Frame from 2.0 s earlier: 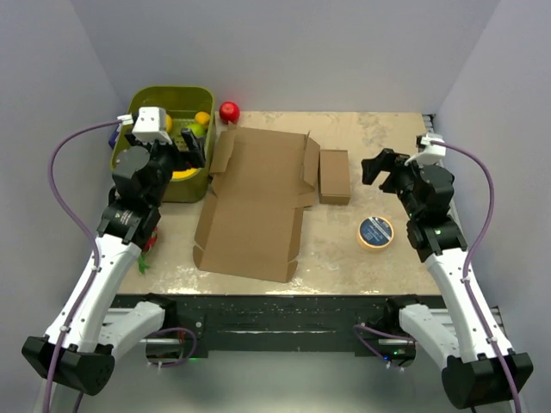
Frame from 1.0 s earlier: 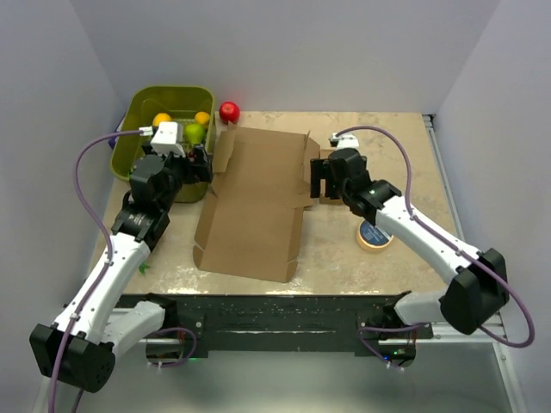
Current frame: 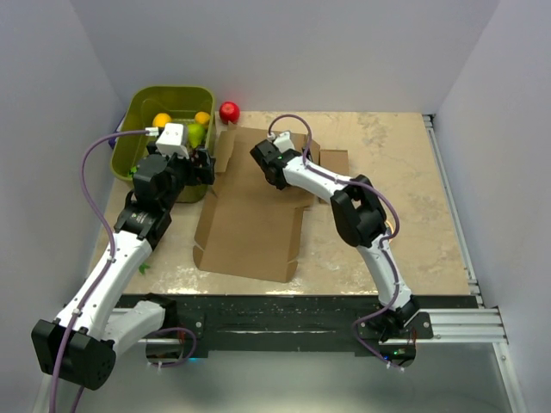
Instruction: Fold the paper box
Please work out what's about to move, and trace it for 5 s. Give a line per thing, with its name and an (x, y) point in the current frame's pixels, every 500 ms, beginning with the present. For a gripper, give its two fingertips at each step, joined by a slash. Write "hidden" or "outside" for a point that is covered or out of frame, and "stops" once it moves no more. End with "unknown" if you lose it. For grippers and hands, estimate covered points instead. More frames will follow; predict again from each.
large unfolded cardboard box: (256, 203) (261, 205) (269, 207) (279, 211) (290, 209) (294, 206) (293, 208) (291, 215) (292, 226) (291, 232) (285, 228)
robot's left gripper: (182, 154)/(213, 157) (181, 153)/(213, 157) (183, 154)/(215, 158) (210, 165)/(237, 173) (219, 169)/(244, 176) (237, 176)/(260, 181) (249, 178)/(268, 181) (255, 182)/(255, 182) (234, 177)/(234, 177) (227, 186)/(227, 186) (219, 182)/(219, 182)
robot's right gripper: (294, 178)/(317, 172) (309, 171)/(321, 169) (330, 169)/(330, 169) (343, 172)/(344, 172) (351, 165)/(352, 165) (353, 166)/(354, 166) (350, 168)/(350, 167) (352, 174)/(353, 174) (345, 182)/(372, 183) (318, 172)/(347, 175) (305, 162)/(329, 169)

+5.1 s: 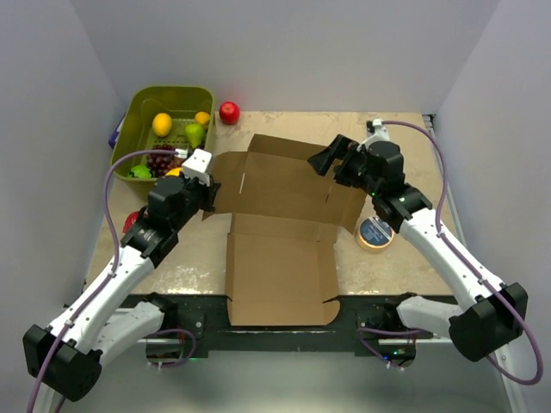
large unfolded cardboard box: (284, 227) (290, 229) (292, 230) (292, 232) (293, 233) (295, 236) (310, 234) (325, 229) stops
robot's left gripper: (219, 182)/(219, 182) (225, 185)/(225, 185) (227, 185)/(227, 185) (231, 187)/(231, 187) (234, 190)/(234, 190) (235, 193)/(235, 193) (227, 187)/(242, 198) (242, 189)/(258, 199) (287, 223)/(294, 228) (283, 256)/(286, 258) (282, 261)/(284, 261)
robot's right gripper: (311, 159)/(335, 167) (332, 156)/(356, 166) (317, 162)/(328, 178) (306, 147)/(309, 171) (312, 141)/(313, 168) (311, 155)/(312, 163) (312, 173)/(313, 173) (317, 168)/(317, 169) stops

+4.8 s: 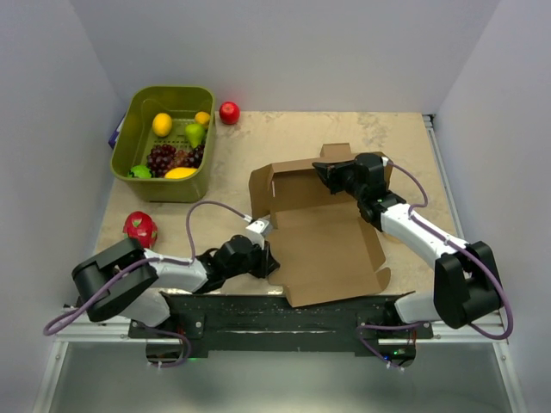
robot's left gripper: (278, 263)/(280, 263) (280, 259)/(283, 260) (287, 229)/(297, 231) (269, 187)/(276, 188) (267, 188)/(270, 188) (274, 173)/(278, 173) (276, 181)/(280, 182) (285, 164)/(292, 166) (282, 191)/(287, 192) (271, 191)/(274, 192) (261, 196)/(265, 196)
robot's right gripper: (315, 164)/(315, 165) (317, 165)/(317, 165) (319, 167)/(319, 168) (320, 169)/(320, 169) (319, 170)/(319, 170) (319, 169)/(319, 170) (321, 171)/(321, 171) (324, 172)/(324, 173) stops

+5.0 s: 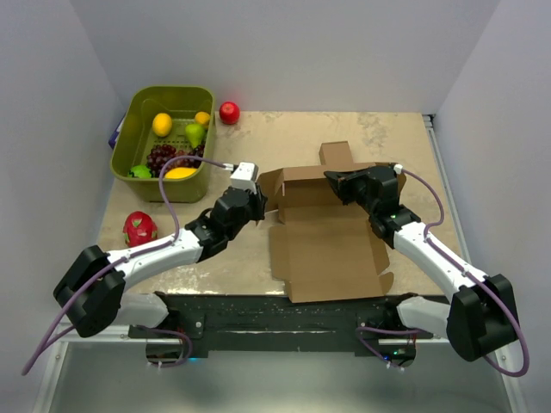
robot's left gripper: (261, 195)/(265, 196) (257, 195)/(260, 195) (274, 176)/(278, 176) (279, 180)/(280, 180) (286, 179)/(286, 179) (287, 179)/(288, 179) (289, 195)/(298, 199) (293, 212)/(297, 214) (271, 208)/(274, 209) (275, 206)/(277, 206) (283, 207)/(284, 207)

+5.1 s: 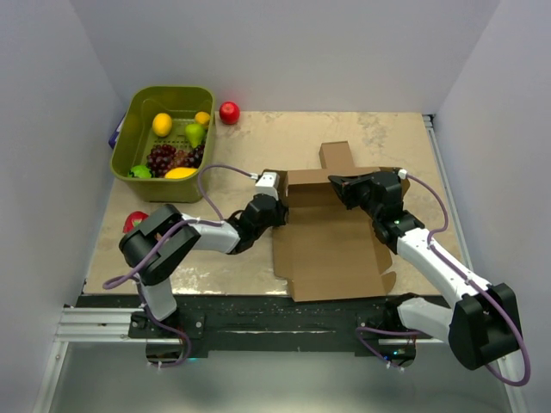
robot's left gripper: (285, 207)/(286, 207) (293, 208)/(295, 208) (270, 202)/(285, 208) (242, 199)/(256, 201) (258, 195)/(271, 198) (269, 193)/(269, 193) (280, 198)/(280, 198) (265, 218)/(280, 222) (267, 243)/(274, 245) (271, 248)/(276, 250) (270, 225)/(286, 230)

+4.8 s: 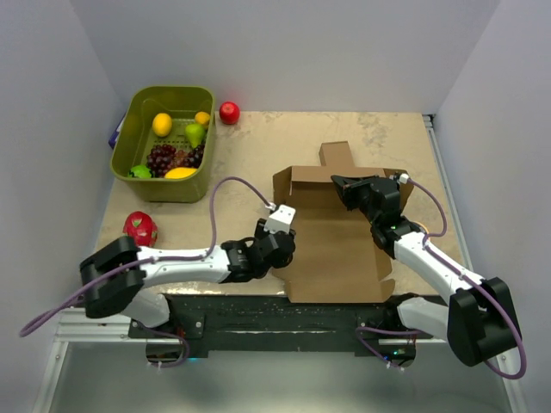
robot's left gripper: (270, 238)/(285, 244) (273, 216)/(282, 220) (289, 207)/(289, 207) (283, 205)/(299, 211) (271, 193)/(289, 199) (275, 199)/(275, 199) (275, 197)/(275, 197) (276, 197)/(276, 197) (278, 198)/(278, 198) (275, 202)/(275, 202) (278, 205)/(278, 205)
robot's right gripper: (333, 178)/(333, 179) (332, 179)/(332, 179) (332, 179)/(332, 180) (332, 179)/(332, 179) (332, 180)/(332, 180) (332, 182)/(338, 196) (328, 185)/(341, 193) (283, 235)/(288, 235) (276, 245)/(280, 245) (276, 236)/(293, 236) (300, 205)/(319, 214)

